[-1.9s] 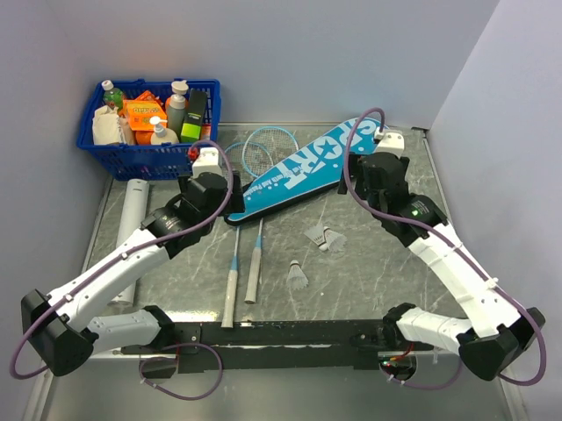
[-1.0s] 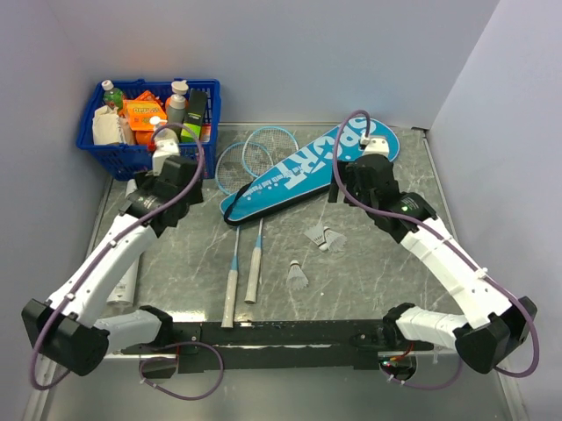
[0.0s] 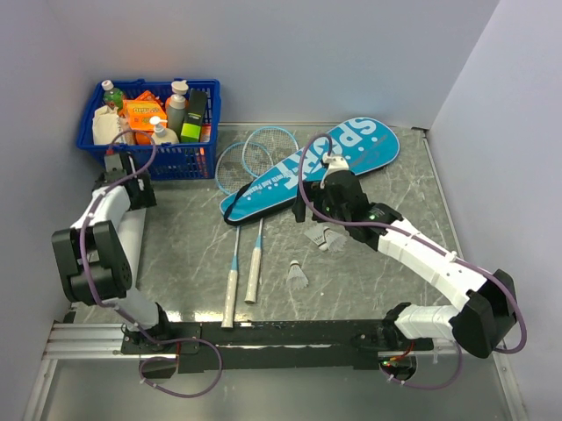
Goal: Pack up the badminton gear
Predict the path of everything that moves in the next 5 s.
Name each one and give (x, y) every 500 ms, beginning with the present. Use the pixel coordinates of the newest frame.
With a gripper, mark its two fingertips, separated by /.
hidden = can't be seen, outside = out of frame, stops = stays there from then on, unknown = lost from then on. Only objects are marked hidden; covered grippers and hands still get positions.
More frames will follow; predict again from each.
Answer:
white shuttlecock tube: (130, 242) (132, 242) (138, 242) (156, 243) (189, 243) (218, 263) (225, 272) (226, 274) (228, 274) (234, 278) (233, 284)
clear plastic tube lid: hidden hidden hidden hidden (231, 182) (271, 223) (287, 241) (288, 243) (290, 244) (296, 250) (292, 254)
robot's left gripper: (116, 212)/(146, 206) (122, 213)/(149, 210) (133, 211)/(155, 210) (157, 210)/(179, 213) (196, 206)/(217, 216) (241, 234)/(253, 255) (251, 251)/(259, 275) (252, 251)/(260, 274) (254, 250)/(262, 273) (265, 255)/(270, 278) (286, 252)/(288, 286)
robot's right gripper: (293, 208)/(321, 205) (289, 211)/(316, 208) (293, 221)/(320, 218) (294, 225)/(320, 222) (299, 240)/(324, 230) (306, 246)/(325, 227) (286, 250)/(296, 235) (274, 257)/(281, 245) (281, 246)/(281, 246) (290, 250)/(290, 250) (288, 261)/(288, 261)

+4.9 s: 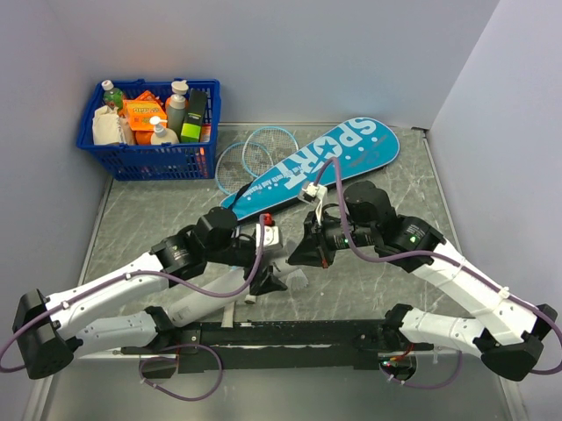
clear plastic tube lid: (292, 254) (292, 252) (290, 254) (287, 255) (285, 255) (283, 254) (282, 253) (283, 251) (302, 233) (358, 221) (379, 226)
robot's left gripper: (285, 254)/(287, 287) (284, 252)/(287, 282) (281, 257)/(284, 281) (276, 259)/(279, 283) (274, 259)/(277, 283) (273, 258)/(277, 283) (272, 256)/(276, 281) (273, 255)/(278, 279) (273, 254)/(277, 279) (271, 251)/(277, 275) (264, 245)/(271, 270)
robot's right gripper: (288, 260)/(288, 260) (289, 261)/(289, 261) (287, 261)/(287, 261) (288, 261)/(292, 250) (283, 259)/(286, 252) (277, 259)/(279, 255) (276, 260)/(276, 259) (278, 259)/(278, 259) (294, 250)/(294, 250) (360, 212)/(360, 212) (384, 225)/(384, 225)

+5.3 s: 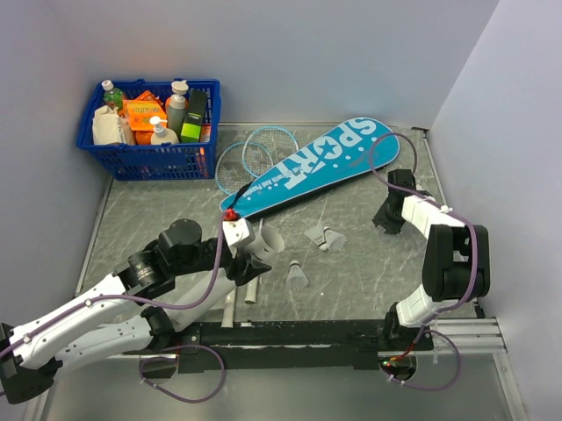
white shuttlecock tube: (221, 281) (221, 279) (220, 278) (220, 278) (222, 279) (229, 282) (230, 288) (227, 290) (223, 291) (218, 292) (217, 292)
white shuttlecock: (335, 239) (335, 239) (335, 239) (335, 239) (344, 231) (339, 207) (323, 236) (311, 257) (294, 263) (276, 269) hidden
robot's left gripper: (262, 243)/(271, 267) (259, 238)/(269, 261) (255, 235)/(267, 257) (256, 235)/(268, 257) (258, 235)/(270, 257) (273, 247)/(281, 269) (278, 265)/(282, 289) (277, 269)/(280, 294) (275, 269)/(278, 294) (272, 268)/(275, 295) (268, 266)/(271, 293)
robot's right gripper: (378, 226)/(386, 231) (357, 220)/(369, 229) (332, 231)/(341, 242) (331, 233)/(335, 238) (347, 225)/(347, 225) (344, 203)/(344, 203) (329, 241)/(329, 241) (319, 260)/(319, 260) (298, 266)/(298, 266) (275, 271)/(275, 271) (259, 282)/(260, 282)

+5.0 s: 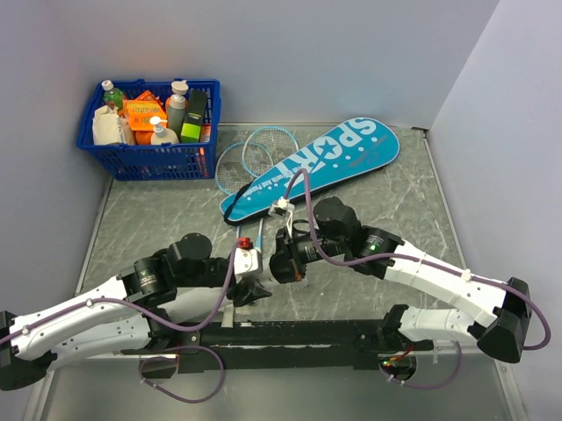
white shuttlecock tube: (217, 292) (217, 291) (219, 290) (219, 290) (218, 289) (218, 289) (218, 289) (219, 289) (222, 288) (223, 283) (222, 281)
white shuttlecock: hidden hidden (317, 237) (317, 237) (317, 237) (317, 237) (323, 239) (328, 236) (327, 216) (309, 215) (288, 216)
robot's left gripper: (268, 267)/(271, 293) (268, 266)/(271, 293) (269, 264)/(273, 291) (267, 262)/(272, 289) (266, 262)/(270, 289) (266, 262)/(270, 289) (266, 263)/(270, 290) (267, 264)/(271, 291) (270, 260)/(275, 285) (268, 248)/(277, 272) (266, 244)/(276, 267)
robot's right gripper: (260, 282)/(260, 282) (270, 278)/(276, 268) (313, 229)/(326, 220) (304, 216)/(320, 210) (294, 218)/(308, 210) (295, 228)/(308, 220) (307, 238)/(319, 233) (320, 234)/(320, 234) (322, 210)/(322, 210) (309, 208)/(309, 208) (285, 213)/(285, 213)

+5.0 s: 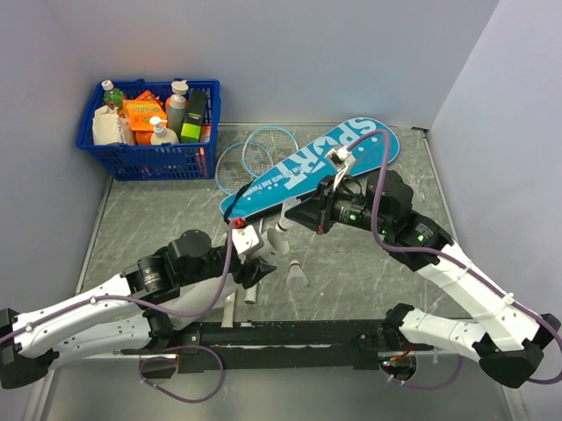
white shuttlecock: (288, 216) (285, 226) (285, 228) (287, 231) (278, 237) (267, 244) (264, 247) (262, 244) stops
robot's right gripper: (285, 213)/(285, 213) (280, 229)/(280, 229) (284, 229)/(284, 229) (288, 229)/(288, 229) (269, 236)/(269, 236) (256, 253)/(258, 250) (299, 236)/(312, 230) (305, 277)/(320, 283) (292, 270)/(301, 281) (291, 266)/(300, 277) (302, 258)/(308, 265)

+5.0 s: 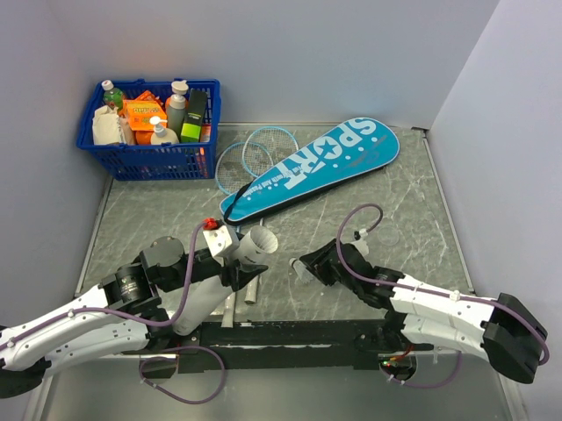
white shuttlecock: (302, 270) (310, 252) (326, 222) (327, 239) (317, 252) (300, 260) (282, 265) hidden (270, 258) (270, 257) (269, 253)
robot's left gripper: (257, 242)/(268, 266) (257, 242)/(269, 266) (264, 244)/(274, 268) (271, 254)/(278, 278) (274, 267)/(278, 292) (274, 268)/(277, 293) (272, 267)/(275, 292) (267, 260)/(273, 286) (263, 259)/(270, 285) (264, 254)/(272, 279) (261, 249)/(271, 273)
robot's right gripper: (302, 258)/(307, 265) (301, 262)/(301, 262) (329, 218)/(329, 218) (336, 235)/(336, 235) (321, 256)/(321, 256) (304, 265)/(304, 265) (281, 266)/(281, 266) (260, 275)/(260, 275) (261, 271)/(266, 263) (323, 217)/(340, 213) (373, 215)/(387, 221)

